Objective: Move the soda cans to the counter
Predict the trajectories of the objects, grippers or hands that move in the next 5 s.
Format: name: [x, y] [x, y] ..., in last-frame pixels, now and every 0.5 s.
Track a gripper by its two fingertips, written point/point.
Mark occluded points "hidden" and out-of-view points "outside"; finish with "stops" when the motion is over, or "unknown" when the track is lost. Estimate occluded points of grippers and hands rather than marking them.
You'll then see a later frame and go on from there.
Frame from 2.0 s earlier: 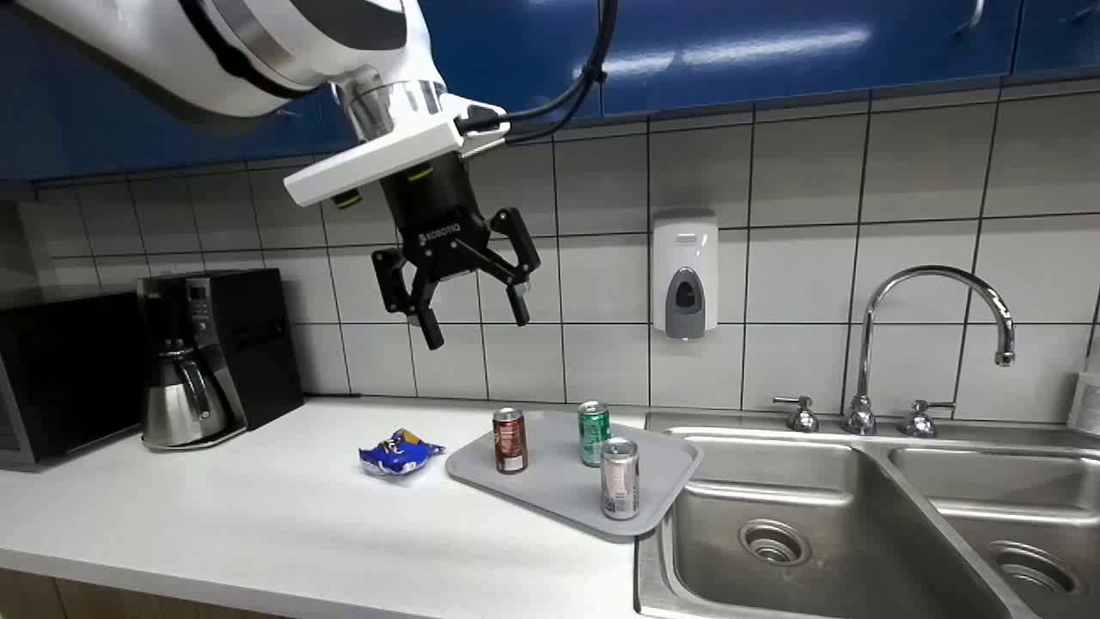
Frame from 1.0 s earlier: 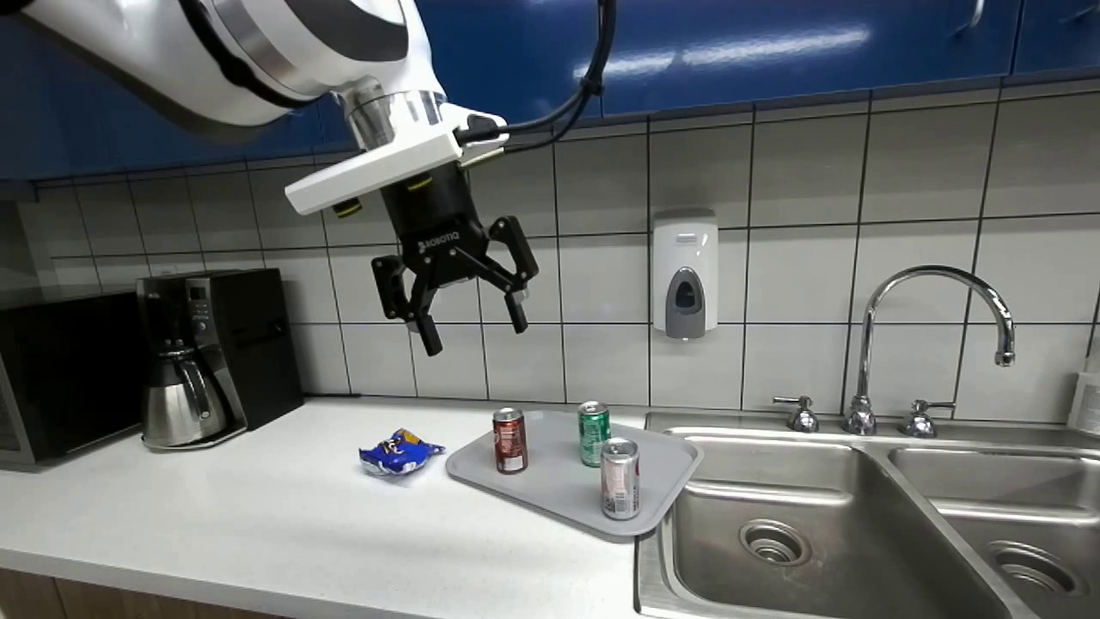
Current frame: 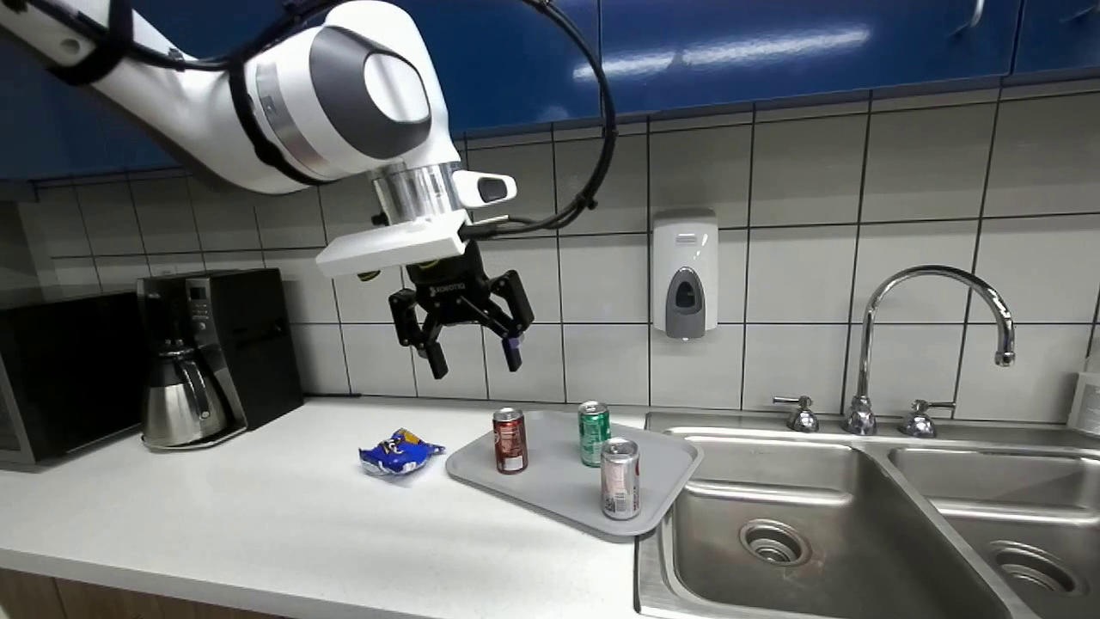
gripper: [515, 366]/[445, 376] [510, 391]/[445, 395] [502, 415]/[442, 417] [500, 429]/[445, 428] [501, 434]/[453, 429] [506, 432]/[461, 427] [516, 431]/[472, 426] [513, 437]/[471, 432] [517, 437]/[477, 431] [518, 439]/[480, 433] [521, 437]/[485, 431]

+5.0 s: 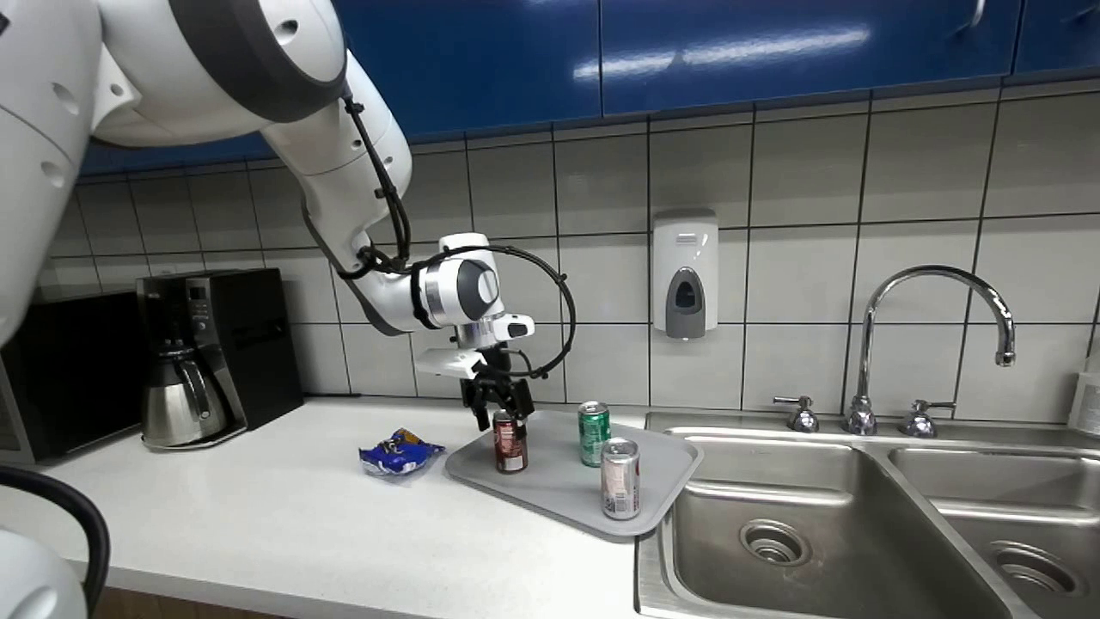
red soda can: [509, 440] [509, 440] [509, 440] [504, 437] [499, 433] [494, 428] [472, 439] [450, 450] [428, 465] [421, 477] [418, 487]
gripper: [521, 437]/[485, 431] [526, 437]/[492, 430] [524, 439]/[494, 433] [520, 440]/[497, 435] [517, 432]/[494, 427] [507, 427]/[483, 422] [489, 435]/[462, 430] [465, 446]/[436, 442] [442, 461]/[411, 458] [435, 473]/[402, 471] [433, 480]/[400, 479]

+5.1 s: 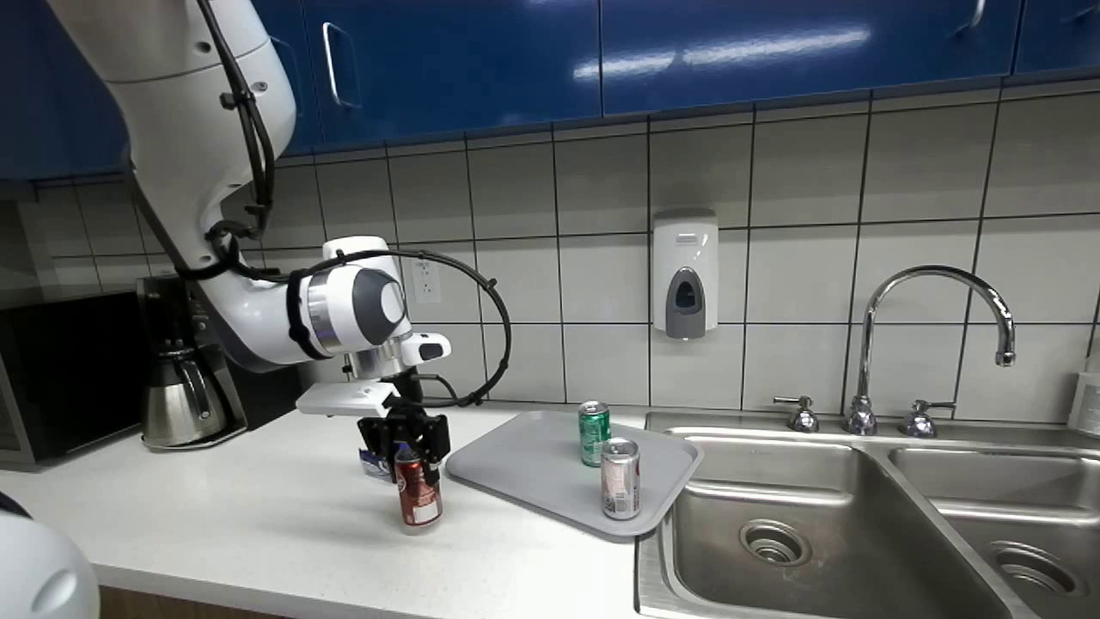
gripper: [433, 481]/[401, 480] [435, 488]/[400, 487] [443, 477]/[394, 477] [451, 449]/[403, 448] [470, 428]/[422, 425] [487, 429]/[440, 424] [487, 432]/[440, 427] [494, 438]/[452, 429] [519, 435]/[479, 425] [539, 433]/[500, 423] [565, 429]/[527, 419]

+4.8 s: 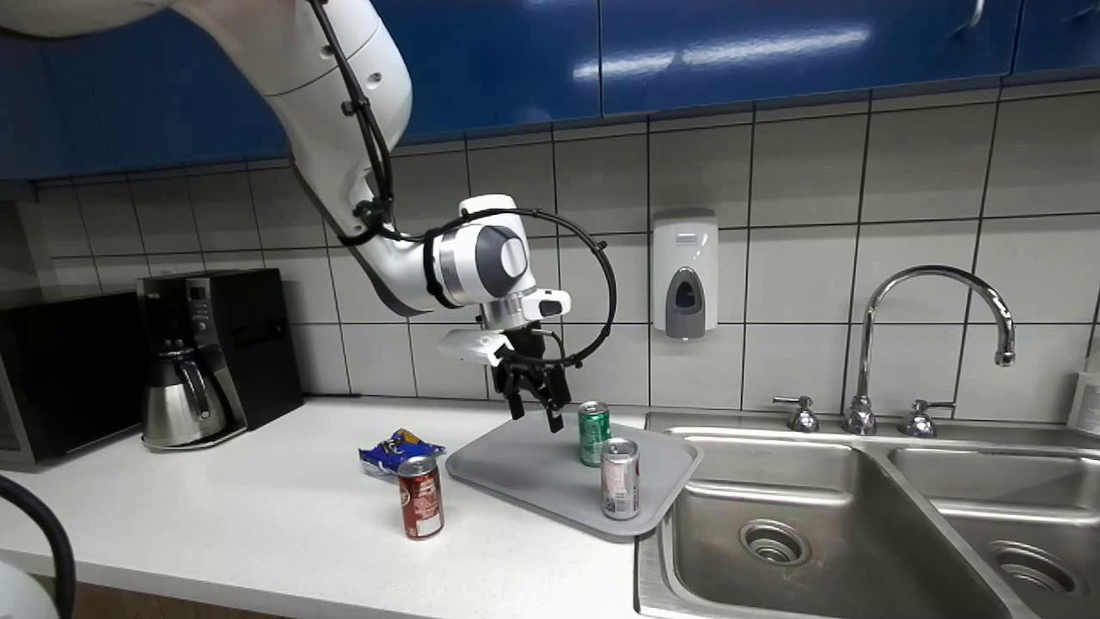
green soda can: [593, 433] [593, 433] [593, 433] [593, 433] [593, 433] [593, 433] [593, 433] [593, 433] [591, 427] [585, 422] [566, 421]
gripper: [557, 429]/[519, 419] [571, 431]/[534, 421] [586, 433]/[549, 423] [595, 433]/[559, 424] [603, 435]/[568, 425] [609, 437]/[575, 425] [612, 436]/[581, 425] [608, 437]/[586, 429] [608, 432]/[586, 424] [602, 425]/[579, 417] [584, 424]/[558, 417]

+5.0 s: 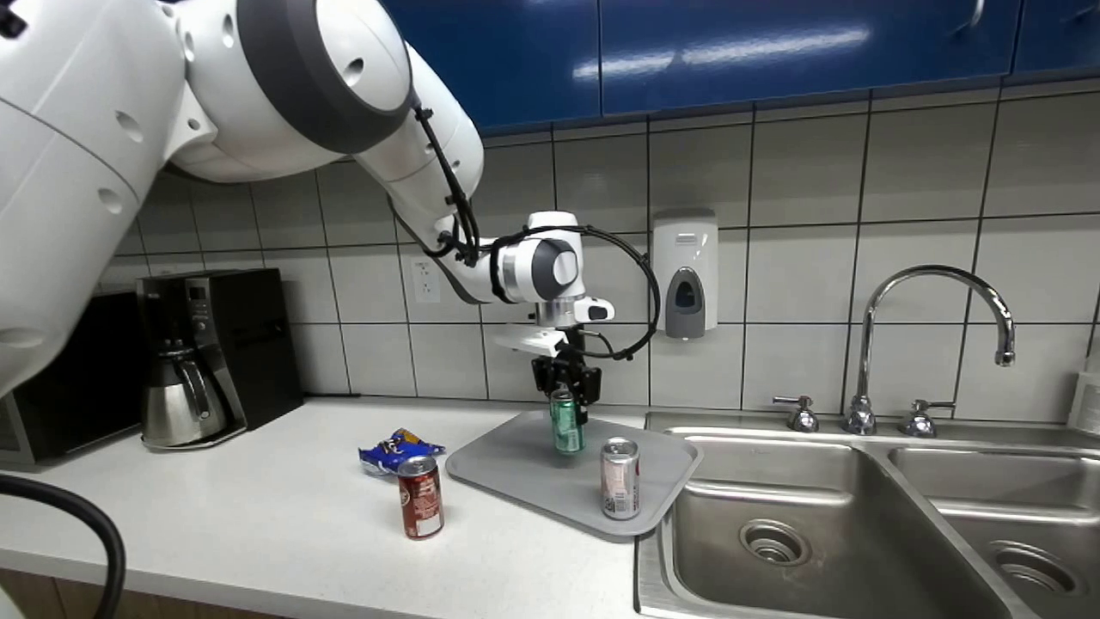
green soda can: [566, 421] [549, 426] [539, 438] [526, 448] [513, 456] [502, 465] [495, 475] [489, 484] [487, 492] stops
gripper: [584, 424]/[558, 417] [568, 427]/[540, 422] [560, 439]/[530, 435] [546, 450]/[513, 448] [534, 454]/[499, 452] [521, 462]/[485, 462] [514, 471]/[477, 472] [511, 481]/[473, 482] [508, 485]/[471, 486] [518, 478]/[461, 482] [525, 461]/[470, 465]

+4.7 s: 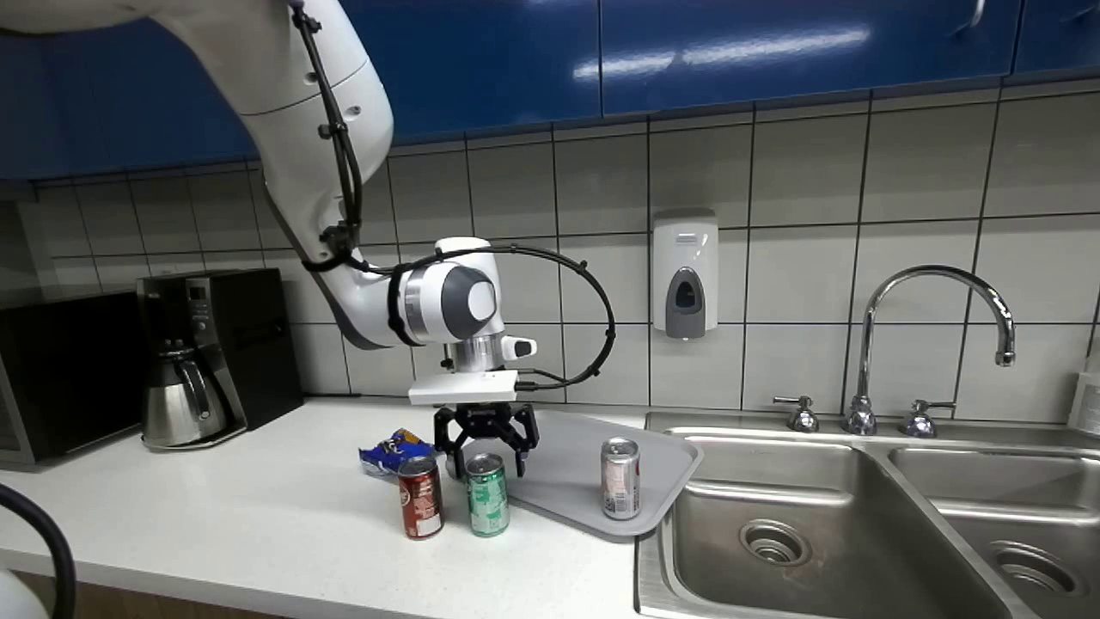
gripper: [519, 474]/[463, 478] [534, 447]/[481, 450] [552, 426]/[501, 426] [563, 423]/[515, 420] [586, 420]/[540, 414] [615, 425]/[569, 416] [639, 435]/[594, 423] [642, 449]/[596, 436] [645, 461]/[600, 449] [646, 466]/[602, 454] [643, 471]/[600, 458]

